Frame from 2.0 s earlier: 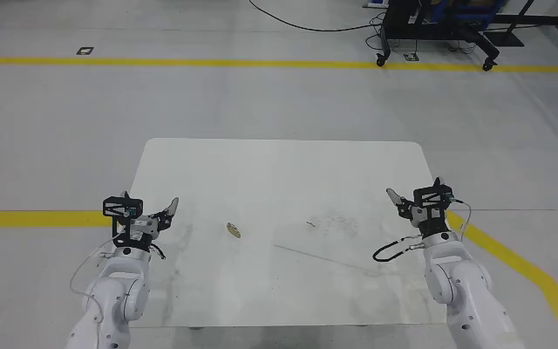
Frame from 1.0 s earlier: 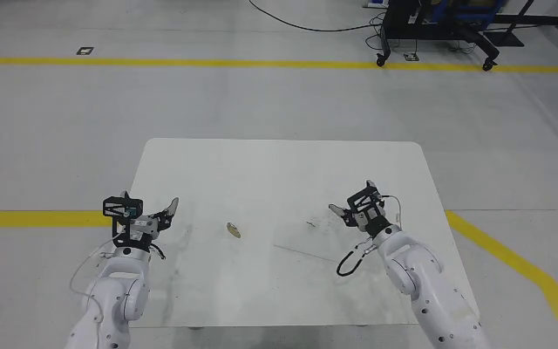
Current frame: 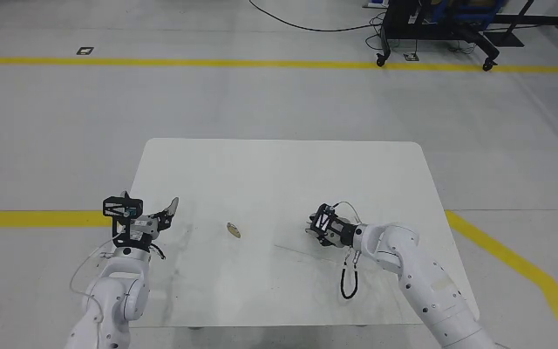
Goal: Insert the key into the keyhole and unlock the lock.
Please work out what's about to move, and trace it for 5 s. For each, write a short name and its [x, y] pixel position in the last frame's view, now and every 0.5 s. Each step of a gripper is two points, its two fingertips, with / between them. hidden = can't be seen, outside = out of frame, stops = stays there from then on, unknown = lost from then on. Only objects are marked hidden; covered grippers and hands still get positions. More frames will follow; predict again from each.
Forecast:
small silver key: [311, 224] [311, 220] [312, 216] [315, 215] [312, 216] [310, 213] [313, 209] [314, 196] [308, 198] [301, 197] [296, 196]
robot's left gripper: [125, 194]/[181, 201] [125, 194]/[181, 201] [125, 195]/[181, 201] [192, 161]/[239, 197] [261, 160]/[286, 209] [270, 170]/[285, 217] [251, 152]/[274, 198] [199, 141]/[245, 161] [237, 162]/[257, 175] [270, 190]/[263, 189] [286, 197]/[288, 200]
robot's right gripper: [305, 232]/[313, 216] [308, 220]/[309, 220] [311, 213]/[311, 212] [312, 213]/[312, 213] [309, 214]/[310, 213] [306, 210]/[307, 209] [308, 211]/[308, 210] [321, 184]/[321, 184] [306, 191]/[306, 191] [305, 187]/[304, 187] [296, 189]/[296, 189]

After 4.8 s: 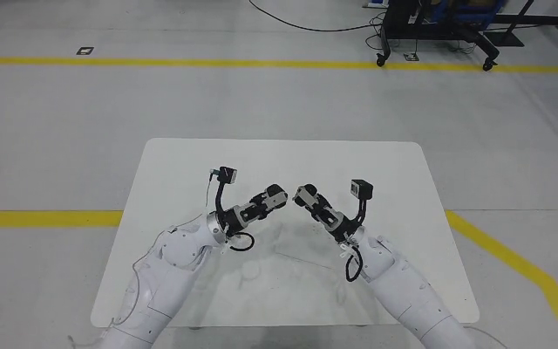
robot's left gripper: [283, 193]/[283, 196] [283, 196]/[287, 199] [276, 185]/[297, 213] [272, 179]/[298, 212] [276, 179]/[298, 209] [271, 175]/[293, 201] [255, 162]/[280, 192] [276, 188]/[277, 197] [286, 198]/[292, 206] [291, 199]/[295, 204] [292, 201]/[292, 201]
robot's right gripper: [298, 189]/[298, 189] [294, 190]/[294, 190] [305, 184]/[305, 184] [304, 187]/[304, 186] [301, 190]/[301, 190] [299, 193]/[299, 193] [306, 192]/[306, 192] [301, 196]/[301, 196] [297, 199]/[296, 199] [292, 201]/[292, 201] [291, 201]/[291, 201]

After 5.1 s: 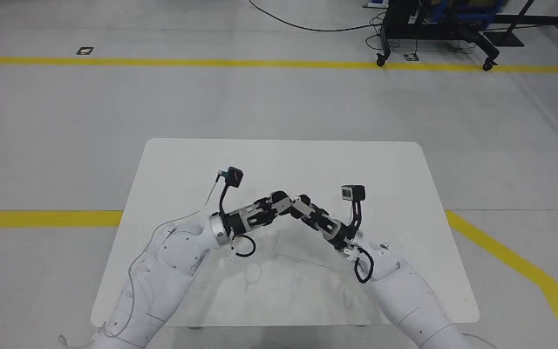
small silver key: [290, 202] [285, 188] [283, 186] [286, 214] [291, 230] [294, 228] [296, 225] [299, 223] stops
robot's left gripper: [291, 201]/[292, 201] [289, 200]/[289, 200] [276, 181]/[277, 181] [280, 216]/[280, 216] [288, 229]/[288, 229] [290, 228]/[290, 228] [287, 221]/[291, 228] [275, 209]/[288, 233] [190, 216]/[228, 248] [192, 205]/[231, 242] [230, 203]/[231, 258]
robot's right gripper: [293, 201]/[292, 201] [292, 201]/[292, 201] [304, 208]/[291, 203] [312, 223]/[303, 214] [299, 230]/[294, 226] [295, 232]/[293, 231] [295, 230]/[295, 230] [302, 222]/[302, 222] stops

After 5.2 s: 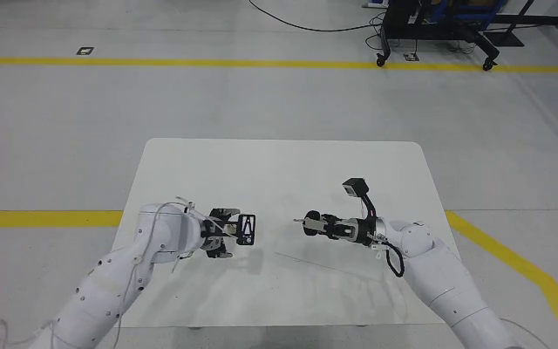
small silver key: [302, 221] [302, 221] [302, 221] [302, 221] [302, 221] [302, 221] [302, 221] [302, 221] [300, 205] [300, 191] [300, 186]
brass padlock: [234, 230] [234, 230] [234, 230] [233, 230] [231, 238] [230, 243] [231, 237] [241, 208] [244, 190] [247, 189] [253, 195]
robot's left gripper: [233, 208]/[228, 261] [233, 211]/[228, 253] [236, 223]/[234, 238] [234, 232]/[234, 233] [234, 239]/[233, 240] [233, 236]/[232, 242] [230, 239]/[230, 239] [255, 192]/[255, 192] [243, 186]/[243, 187] [242, 179]/[242, 179] [257, 190]/[257, 190]
robot's right gripper: [302, 222]/[302, 222] [302, 222]/[302, 222] [302, 222]/[302, 222] [302, 222]/[302, 222] [302, 222]/[302, 222] [302, 222]/[302, 222] [302, 222]/[302, 222] [302, 222]/[302, 222] [304, 206]/[304, 206] [295, 189]/[295, 189] [296, 188]/[295, 188]

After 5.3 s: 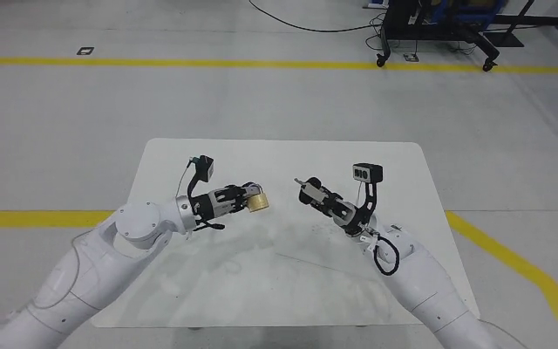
small silver key: [301, 183] [285, 211] [273, 233] [272, 231] [274, 226] [274, 220] [276, 214] stops
brass padlock: [256, 199] [258, 202] [260, 206] [262, 211] [267, 215] [266, 214] [266, 210] [266, 207] stops
robot's left gripper: [261, 189]/[261, 189] [260, 213]/[260, 212] [263, 200]/[264, 199] [268, 205]/[268, 205] [274, 210]/[274, 210] [275, 210]/[275, 209] [273, 204]/[273, 203] stops
robot's right gripper: [302, 185]/[302, 185] [276, 217]/[276, 217] [274, 235]/[274, 235] [275, 231]/[275, 230] [280, 224]/[279, 224] [279, 217]/[279, 217] [281, 209]/[281, 208] [283, 211]/[283, 211] [282, 212]/[281, 211] [278, 209]/[278, 208] [281, 207]/[281, 206]

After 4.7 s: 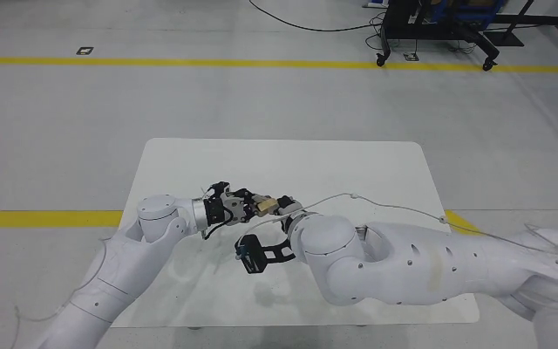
robot's right gripper: [280, 207]/[279, 206] [281, 206]/[281, 205] [278, 207]/[278, 206] [270, 212]/[270, 212] [271, 216]/[271, 215] [268, 218]/[268, 217] [275, 213]/[275, 212] [272, 216]/[272, 216] [272, 217]/[272, 216] [274, 214]/[274, 213] [276, 228]/[267, 198]

